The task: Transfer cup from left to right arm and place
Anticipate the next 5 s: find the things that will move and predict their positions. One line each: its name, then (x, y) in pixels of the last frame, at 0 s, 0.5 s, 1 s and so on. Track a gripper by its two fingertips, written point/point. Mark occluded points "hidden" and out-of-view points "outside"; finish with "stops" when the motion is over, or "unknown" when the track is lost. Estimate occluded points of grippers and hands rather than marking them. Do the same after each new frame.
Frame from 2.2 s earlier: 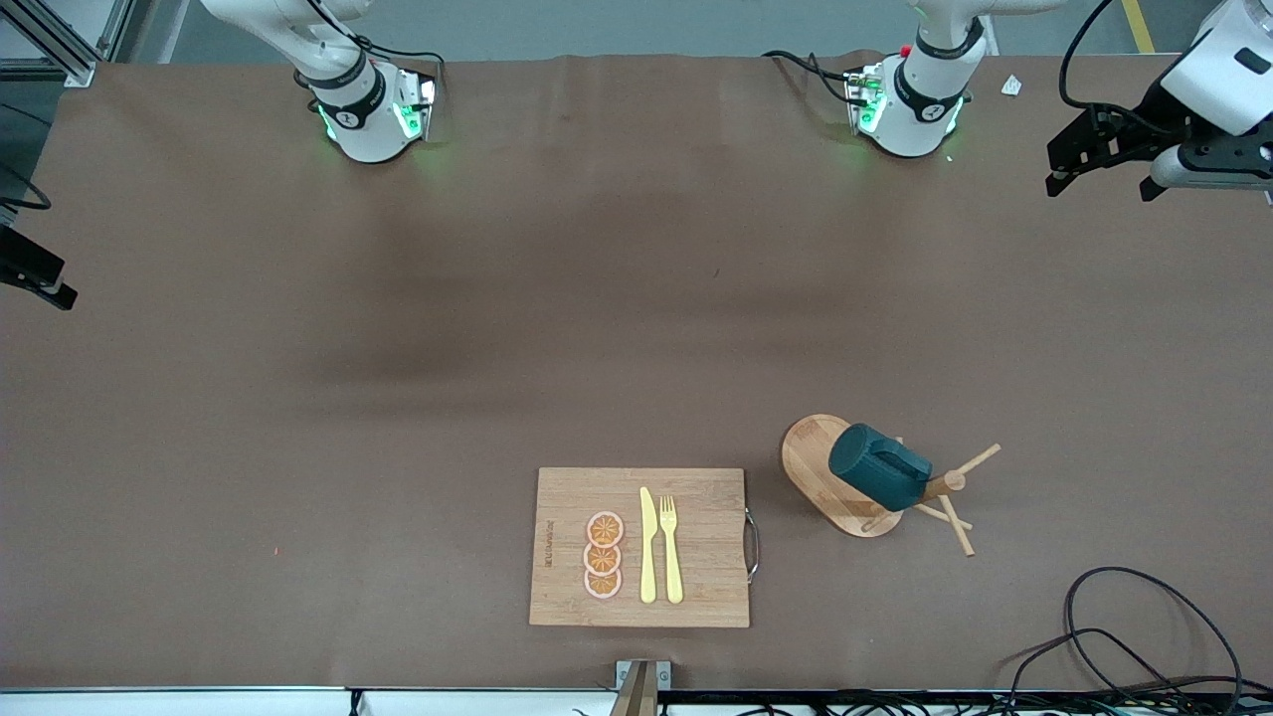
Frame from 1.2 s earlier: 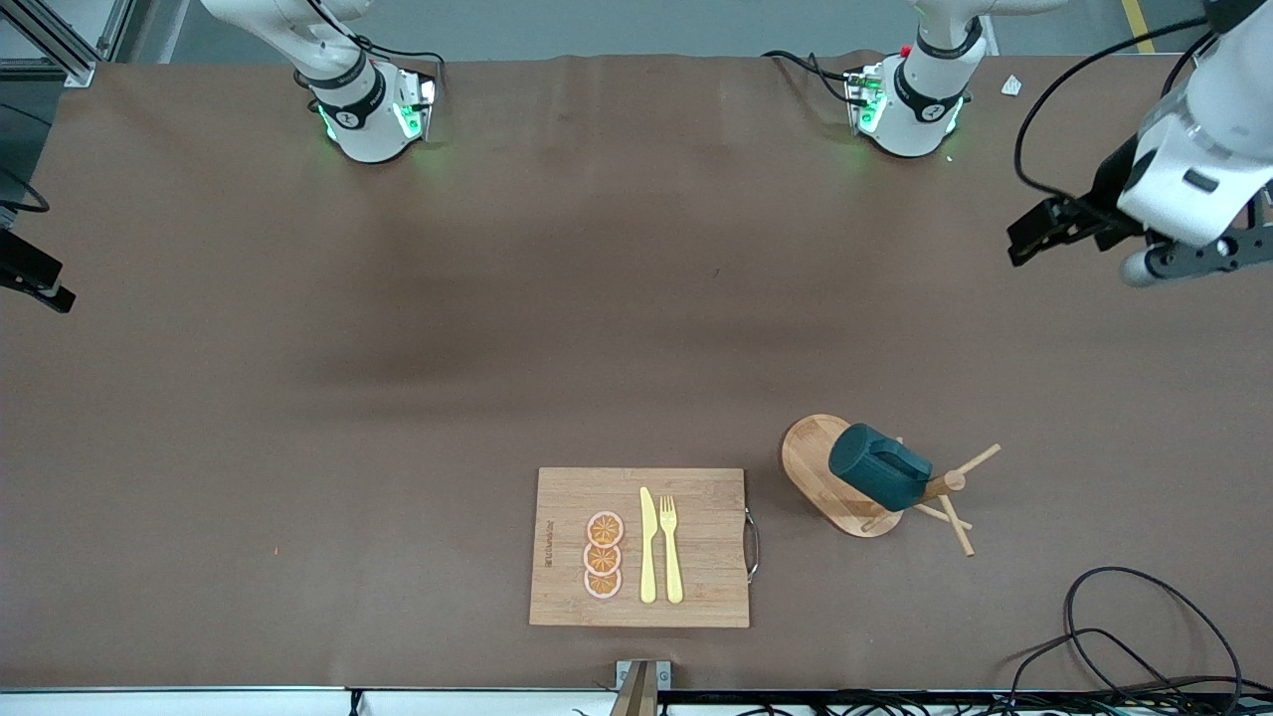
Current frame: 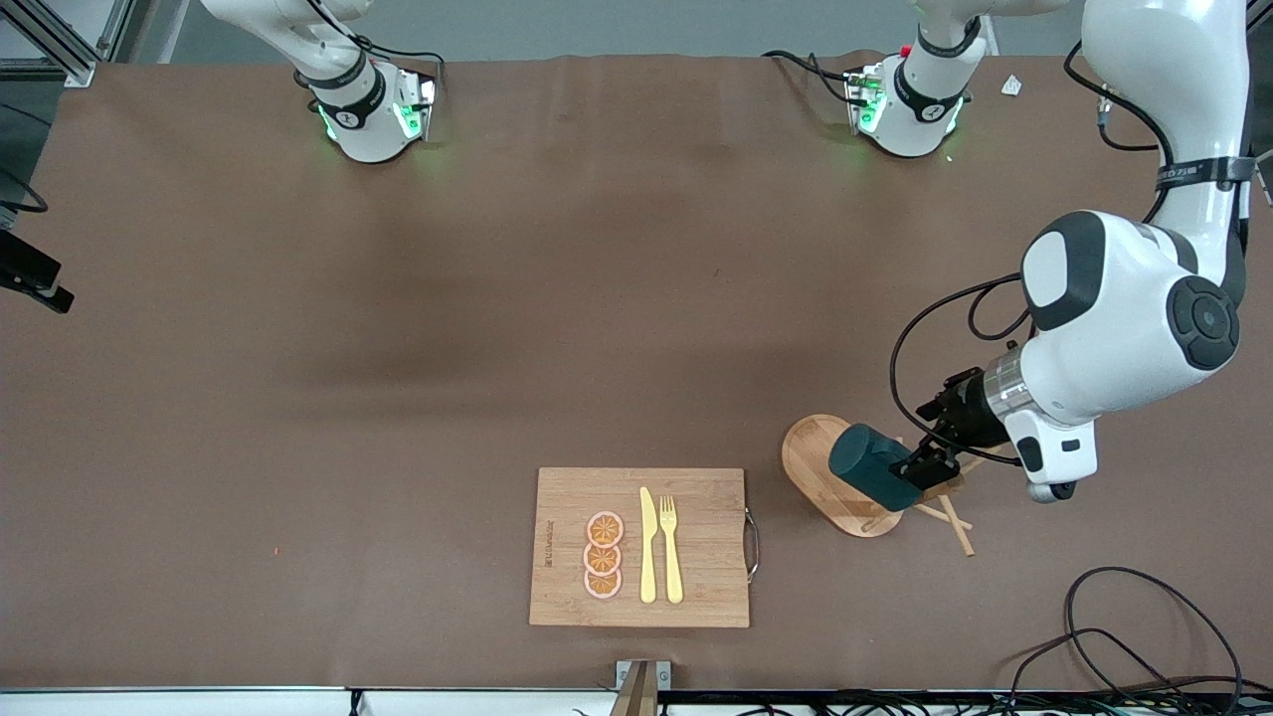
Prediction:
dark teal cup: (879, 465) (879, 465) (879, 465) (852, 458) (786, 435) (671, 392) (607, 380) (579, 378) (575, 348) (575, 334) (575, 334)
robot's left gripper: (897, 471)/(921, 418) (868, 483)/(886, 428) (860, 483)/(875, 429) (858, 482)/(870, 433) (759, 447)/(782, 402) (621, 384)/(663, 358) (575, 379)/(622, 369) (555, 378)/(601, 380) (557, 342)/(600, 343) (549, 289)/(597, 282) (557, 240)/(603, 214)
robot's right gripper: outside/(66, 306) outside/(65, 306) outside/(65, 306) outside/(65, 305) outside/(65, 305) outside/(65, 305) outside/(65, 305) outside/(64, 305) outside/(58, 301) (112, 357)/(188, 355) (230, 383)/(297, 382)

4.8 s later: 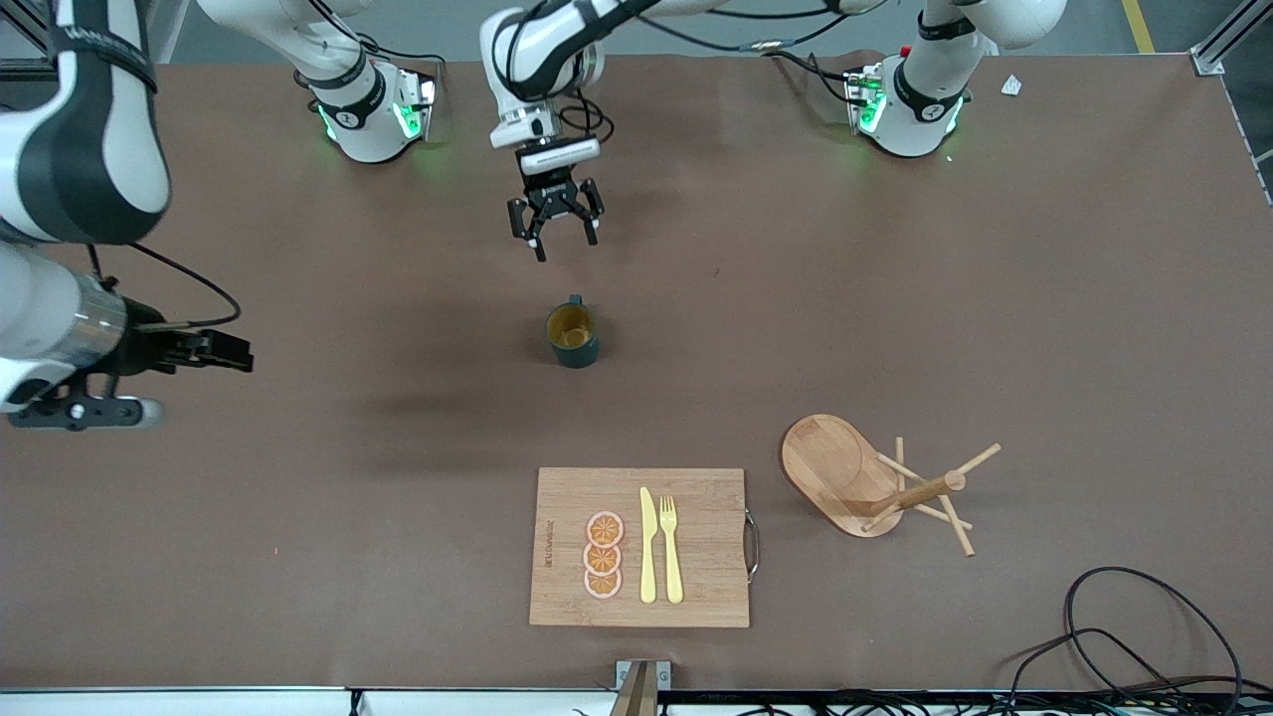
dark teal cup: (575, 334) (575, 334) (575, 334) (575, 334) (574, 335) (550, 349) (433, 415) (352, 448) (286, 475) stops
robot's left gripper: (545, 259)/(592, 243) (620, 246)/(671, 208) (809, 323)/(867, 278) (1002, 343)/(1077, 311) (1083, 283)/(1180, 275) (1067, 237)/(1159, 235) (1054, 220)/(1145, 219) (1046, 207)/(1138, 212) stops
robot's right gripper: (179, 366)/(250, 364) (305, 396)/(364, 399) (439, 363)/(490, 383) (554, 331)/(596, 359) (579, 336)/(607, 355) (578, 350)/(580, 351) (421, 432)/(424, 432) (302, 463)/(305, 463) (299, 471)/(305, 470) (243, 498)/(296, 488) (140, 409)/(214, 406)

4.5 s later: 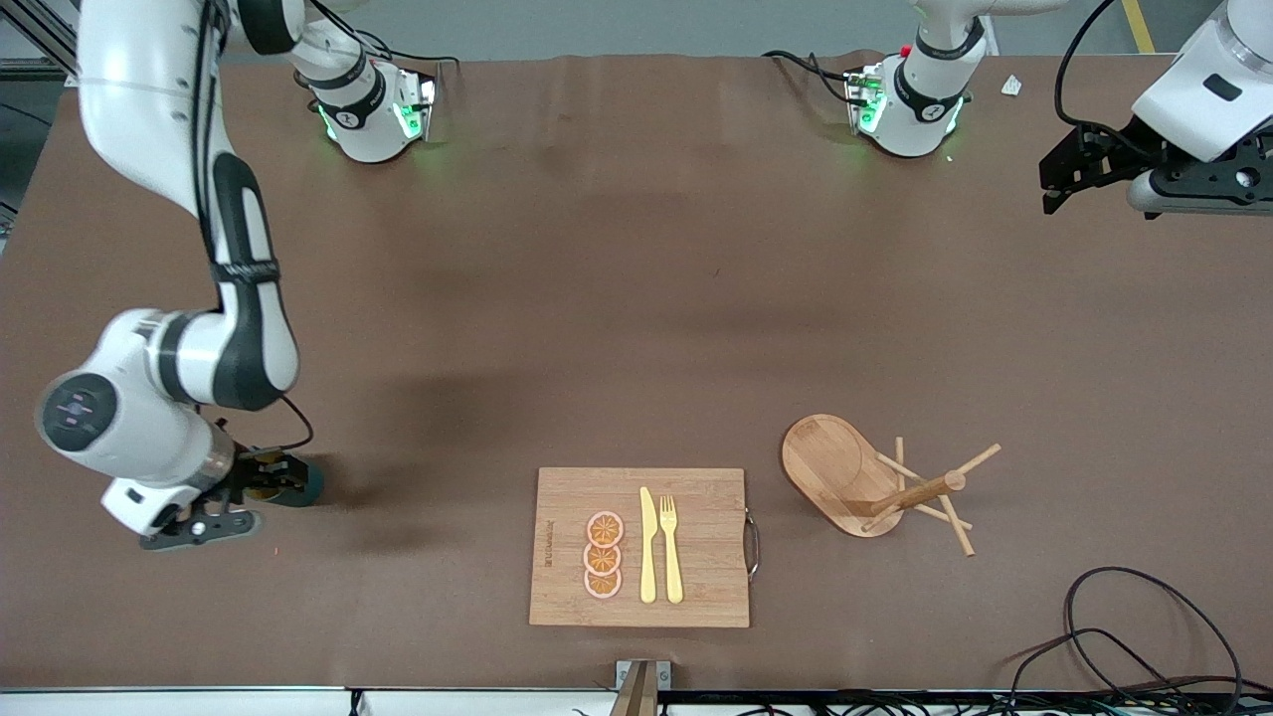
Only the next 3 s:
robot's right gripper: (240, 497)/(295, 488) (138, 407)/(212, 404) (100, 362)/(177, 363) (72, 329)/(152, 331) (45, 323)/(131, 327) (51, 317)/(136, 325) (36, 312)/(119, 322)

